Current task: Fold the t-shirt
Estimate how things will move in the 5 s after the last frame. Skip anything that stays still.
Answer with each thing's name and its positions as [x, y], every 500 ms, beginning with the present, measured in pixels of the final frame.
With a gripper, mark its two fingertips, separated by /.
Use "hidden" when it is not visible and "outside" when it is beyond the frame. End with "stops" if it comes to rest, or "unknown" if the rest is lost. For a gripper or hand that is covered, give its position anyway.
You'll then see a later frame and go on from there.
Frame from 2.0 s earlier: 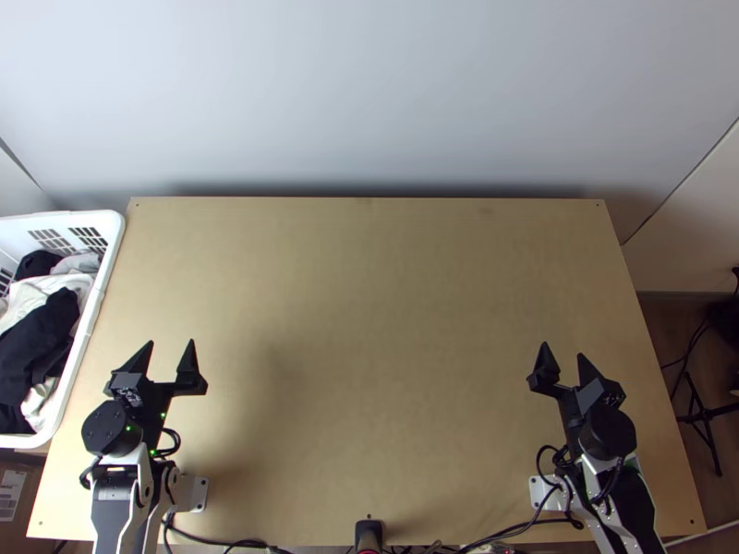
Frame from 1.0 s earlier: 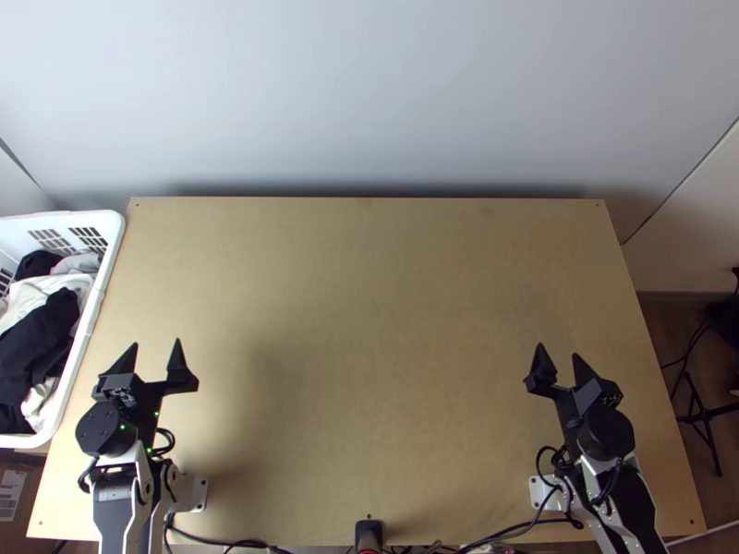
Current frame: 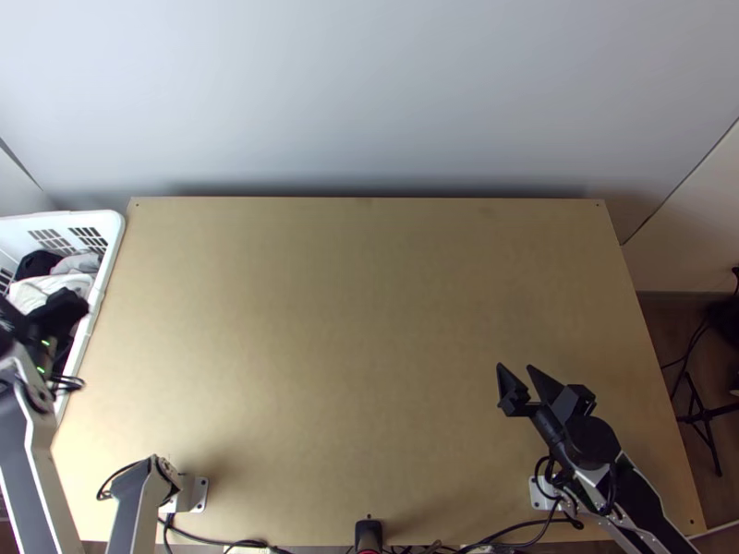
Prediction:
black t-shirt: [32, 349] [32, 349] [32, 349] [32, 349] [32, 346] [26, 335] [26, 308] [99, 244] [232, 230] [332, 237] [413, 260]
robot's left gripper: [22, 318]/[68, 291] outside/[9, 316] outside/[1, 351] outside/[16, 365] [4, 383]/[10, 378] outside outside [33, 155]/[33, 155] [184, 127]/[185, 127] [354, 159]/[354, 159] [414, 127]/[414, 127]
robot's right gripper: [496, 364]/[528, 366] [497, 359]/[533, 356] [490, 364]/[525, 357] [502, 349]/[541, 342] [524, 338]/[573, 333] [526, 340]/[573, 336] [550, 335]/[599, 340] [556, 333]/[608, 338] [558, 322]/[613, 324] [562, 283]/[618, 289] [565, 259]/[620, 269]

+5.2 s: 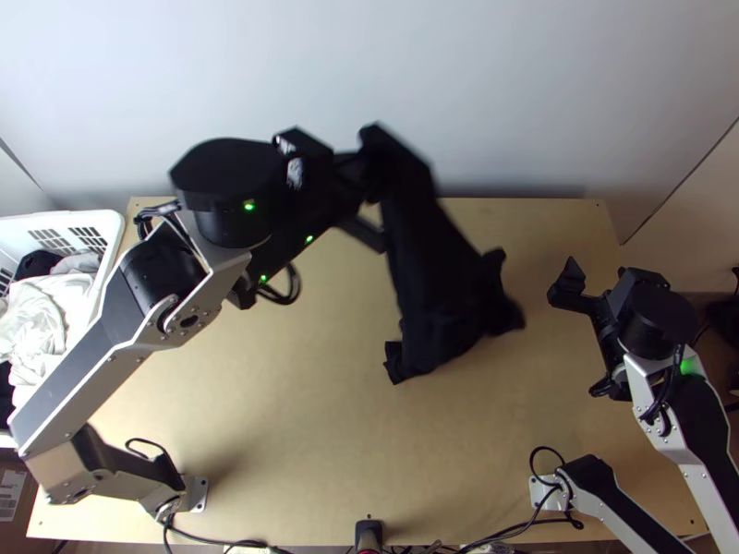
black t-shirt: [441, 274] [418, 292] [394, 311] [385, 319] [384, 320] [378, 318] [366, 294] [327, 241] [245, 219] [244, 233] [287, 253]
robot's left gripper: [376, 152]/[376, 152] [297, 263]/[297, 263] [266, 281]/[266, 281] [253, 284]/[253, 284] [252, 288]/[252, 288] [250, 290]/[250, 290] [232, 256]/[232, 256] [157, 177]/[158, 177] outside [41, 83]/[41, 83] [223, 119]/[223, 119]
robot's right gripper: [565, 256]/[620, 267] [542, 262]/[596, 269] [495, 292]/[543, 284] [441, 344]/[474, 322] [417, 367]/[444, 340] [432, 331]/[435, 329] [453, 261]/[453, 261] [489, 168]/[490, 168] [439, 123]/[440, 122] [381, 151]/[381, 150] [434, 212]/[434, 211]

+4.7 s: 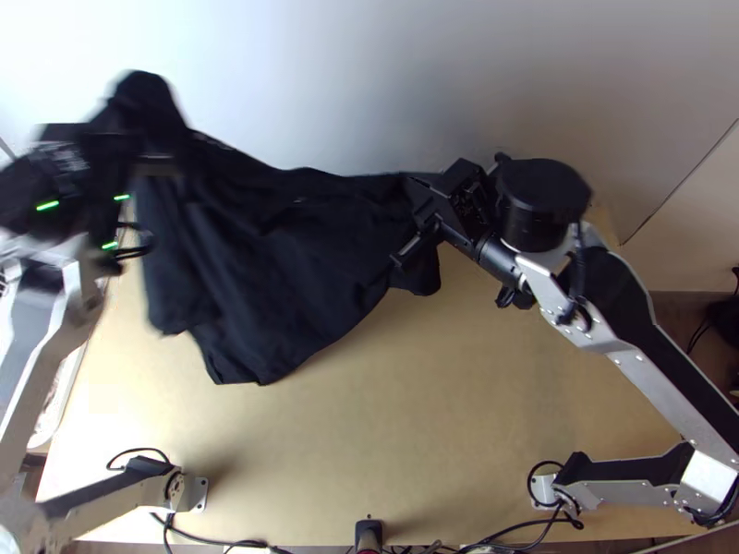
black t-shirt: [266, 242] [302, 260] [324, 275] [324, 279] [324, 280] [324, 280] [325, 278] [326, 272] [327, 269] [327, 263] [340, 263]
robot's left gripper: [133, 95]/[134, 95] [266, 132]/[266, 132] [279, 185]/[319, 199] [223, 299]/[260, 318] [208, 355]/[242, 374] [222, 355]/[252, 370] [243, 352]/[244, 352] [235, 321]/[235, 321] [230, 305]/[230, 305] [218, 290]/[218, 290] [199, 269]/[199, 269]
robot's right gripper: [398, 175]/[399, 174] [451, 226]/[451, 226] [463, 237]/[464, 237] [458, 211]/[458, 211] [447, 212]/[470, 206] [460, 240]/[499, 230] [453, 285]/[489, 271] [447, 304]/[479, 289] [444, 298]/[465, 288] [467, 276]/[467, 276] [498, 250]/[498, 250]

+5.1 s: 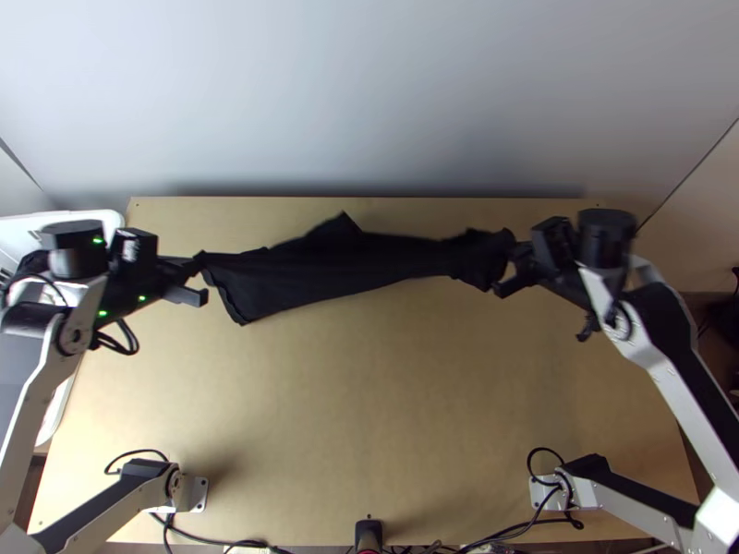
black t-shirt: [343, 263] [335, 277] [334, 274] [326, 302] [345, 349] [353, 350] [358, 341] [359, 330] stops
robot's left gripper: [195, 263]/[195, 263] [155, 219]/[155, 219] [81, 199]/[81, 199] outside [148, 250]/[148, 250] [223, 275]/[223, 275] [233, 256]/[233, 256] [241, 237]/[249, 238] [240, 249]/[258, 250] [245, 271]/[262, 273] [242, 274]/[258, 275]
robot's right gripper: [506, 246]/[506, 245] [562, 216]/[562, 216] [627, 198]/[628, 198] [706, 196]/[706, 195] [571, 222]/[571, 222] [478, 224]/[478, 224] [463, 206]/[463, 206] [457, 202]/[457, 202] [454, 207]/[454, 207] [457, 206]/[457, 206] [462, 205]/[462, 205]

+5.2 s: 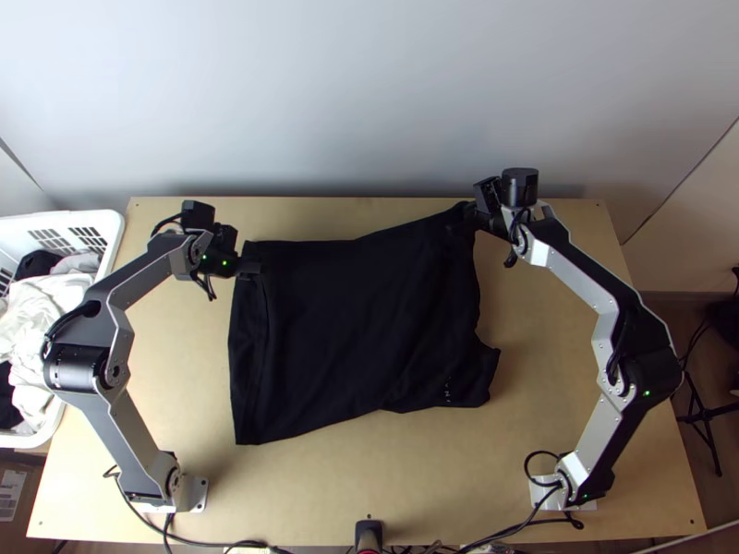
black t-shirt: [359, 325] [361, 323] [361, 308] [348, 276] [341, 262] [343, 264] [354, 289] [371, 337] [360, 337] [359, 327] [357, 313]
robot's left gripper: [247, 272]/[256, 273] [253, 269]/[253, 269] [244, 228]/[244, 228] [193, 168]/[193, 168] [118, 130]/[118, 130] [19, 152]/[19, 152] outside [111, 235]/[111, 235] [180, 226]/[180, 226] [205, 211]/[205, 211] [216, 203]/[216, 203]
robot's right gripper: [463, 205]/[463, 204] [467, 202]/[467, 202] [474, 184]/[474, 184] [497, 161]/[497, 161] [548, 130]/[548, 130] [642, 117]/[642, 117] outside [613, 221]/[614, 221] [514, 212]/[515, 212] [485, 196]/[485, 196] [473, 188]/[473, 188]

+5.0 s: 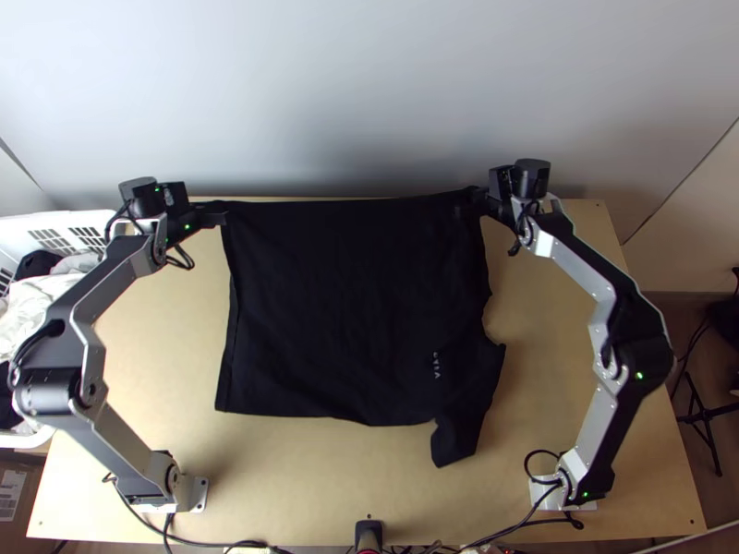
black t-shirt: [357, 313] [357, 305] [357, 309] [357, 317] [359, 327] [360, 331] stops
robot's left gripper: [216, 203]/[216, 203] [225, 197]/[225, 197] [230, 209]/[230, 209] [226, 232]/[226, 232] [222, 265]/[222, 265] [225, 293]/[225, 293] [227, 308]/[227, 308] [228, 318]/[228, 318] [212, 327]/[235, 329] [208, 365]/[231, 367] [214, 386]/[222, 387]
robot's right gripper: [473, 188]/[473, 188] [465, 185]/[465, 185] [464, 201]/[464, 201] [467, 228]/[467, 228] [471, 261]/[471, 261] [472, 287]/[472, 287] [472, 303]/[473, 303] [470, 309]/[474, 308] [467, 311]/[501, 299] [473, 325]/[510, 311] [471, 360]/[507, 341]

